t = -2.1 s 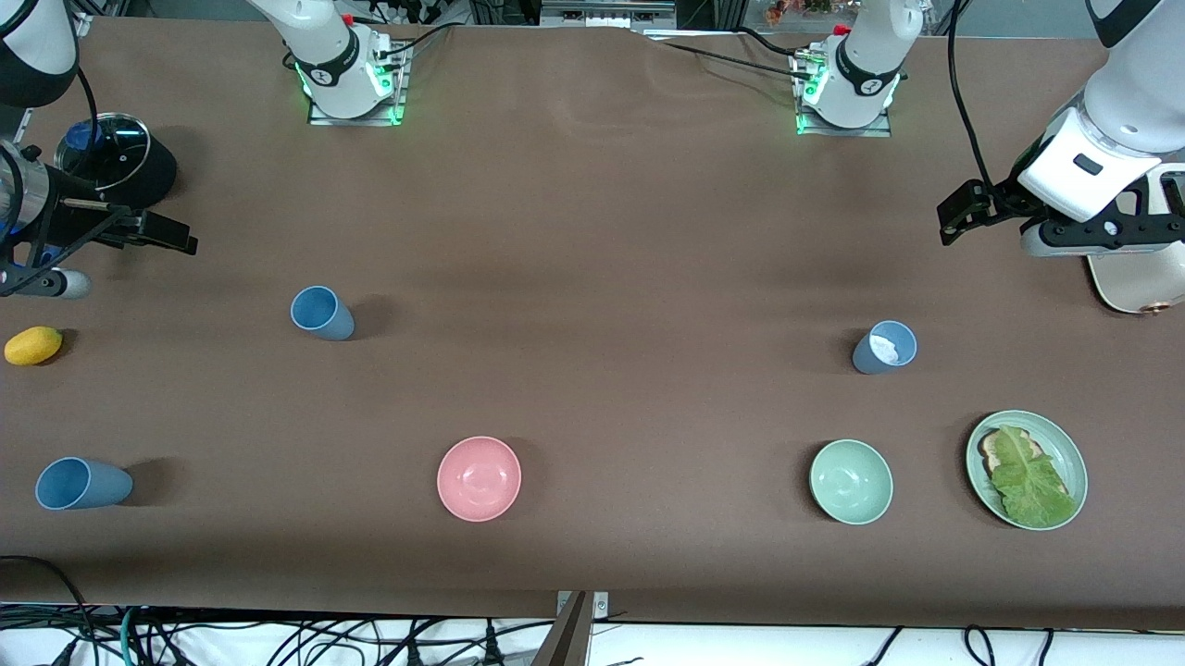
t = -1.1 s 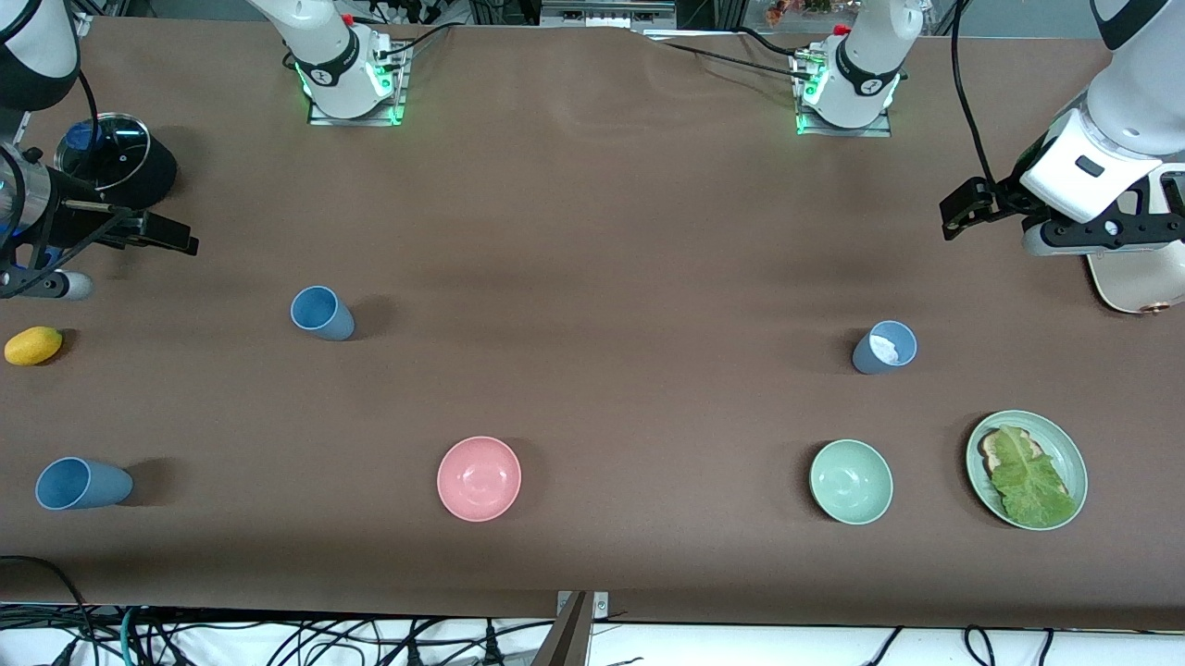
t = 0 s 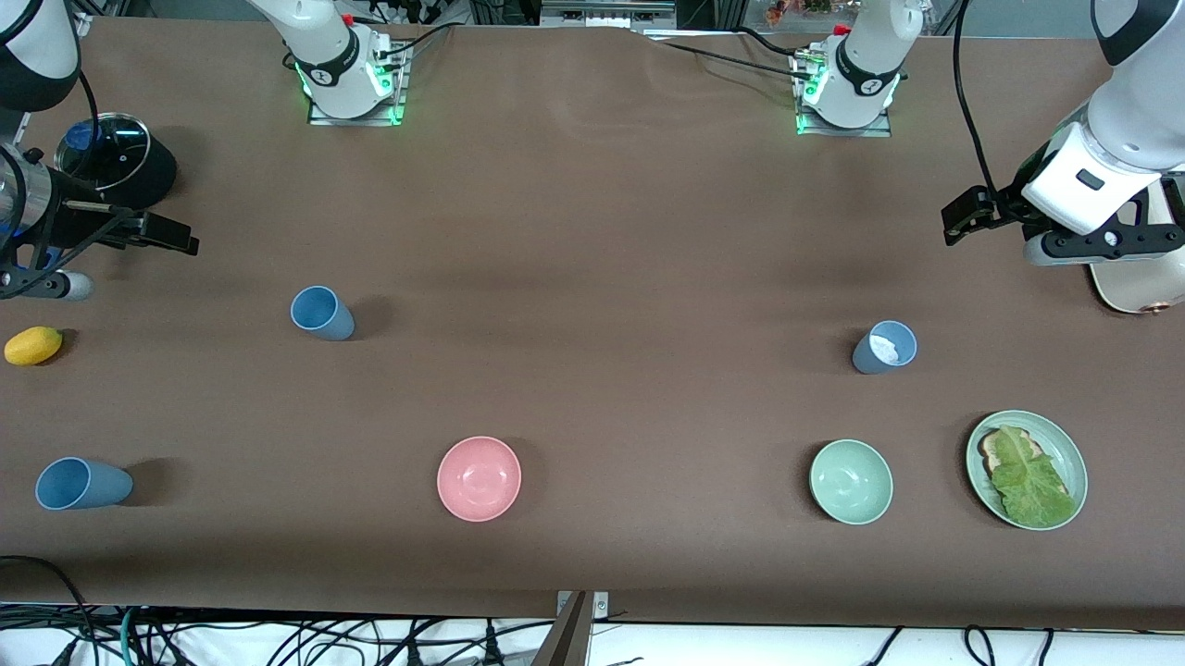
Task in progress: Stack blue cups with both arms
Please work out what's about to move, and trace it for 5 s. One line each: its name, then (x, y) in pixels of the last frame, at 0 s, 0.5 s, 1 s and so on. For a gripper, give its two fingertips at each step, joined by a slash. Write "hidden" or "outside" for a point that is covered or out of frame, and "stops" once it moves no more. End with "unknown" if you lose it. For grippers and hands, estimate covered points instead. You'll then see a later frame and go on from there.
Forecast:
blue cup: (322, 313) (322, 313) (322, 313) (322, 313) (322, 313) (322, 313) (321, 313) (327, 314) (391, 319) (494, 325) (568, 321)
pale blue cup: (885, 348) (885, 348) (885, 348) (885, 348) (885, 347) (881, 344) (798, 335) (695, 323) (666, 322) (655, 322) (650, 322)
robot's left gripper: (950, 237)/(1022, 233) (949, 238)/(1021, 235) (959, 262)/(1028, 260) (927, 329)/(985, 334) (896, 341)/(934, 347) (906, 345)/(909, 345) (822, 341)/(825, 342) (702, 312)/(705, 311) (678, 314)/(681, 314) (667, 311)/(702, 307) (757, 315)/(818, 309)
robot's right gripper: (129, 242)/(193, 248) (129, 242)/(194, 248) (133, 244)/(198, 250) (188, 277)/(246, 282) (246, 305)/(299, 305) (265, 304)/(315, 303) (284, 305)/(301, 305) (293, 312)/(296, 312) (364, 313)/(367, 313) (481, 313)/(484, 314) (571, 306)/(574, 307)

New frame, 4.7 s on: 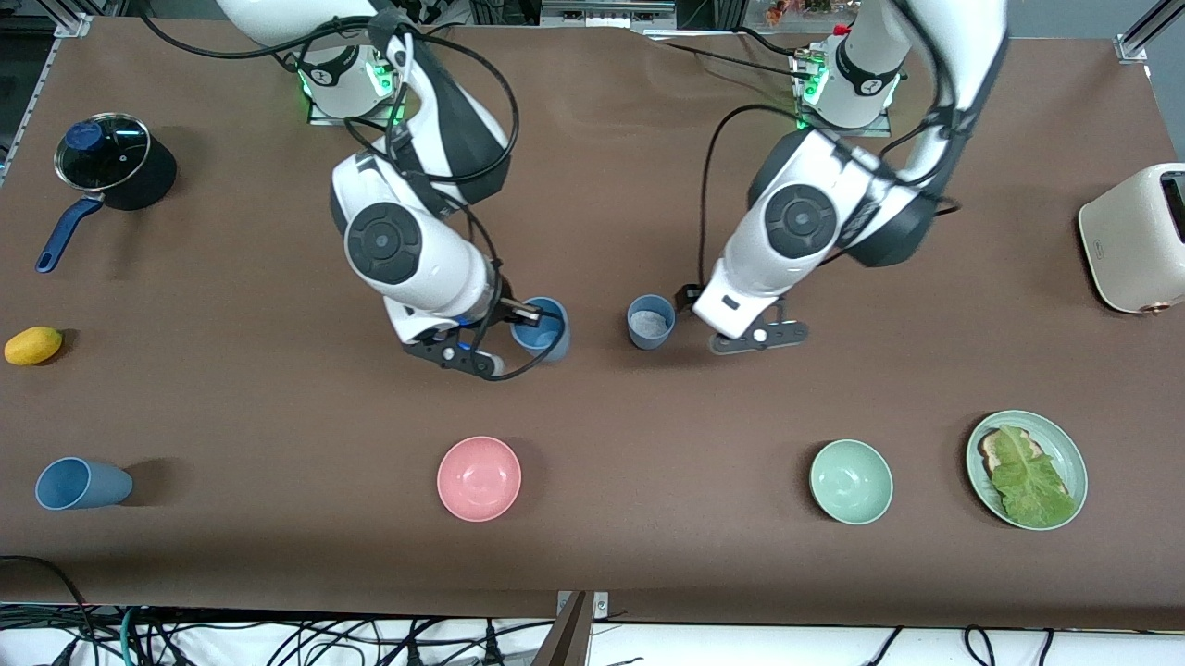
blue cup: (541, 327) (591, 315) (641, 303) (649, 302) (644, 305) (644, 311) (648, 313) stops
robot's left gripper: (694, 307)/(748, 300) (821, 325)/(886, 322) (910, 321)/(978, 320) (951, 266)/(1020, 267) (932, 247)/(1001, 250) stops
robot's right gripper: (517, 317)/(519, 317) (616, 295)/(619, 296) (631, 286)/(633, 287) (626, 280)/(628, 281) (620, 286)/(622, 287) (621, 296)/(624, 297) (609, 290)/(637, 301) (537, 303)/(590, 319) (391, 338)/(447, 350) (278, 327)/(335, 343) (168, 273)/(231, 288)

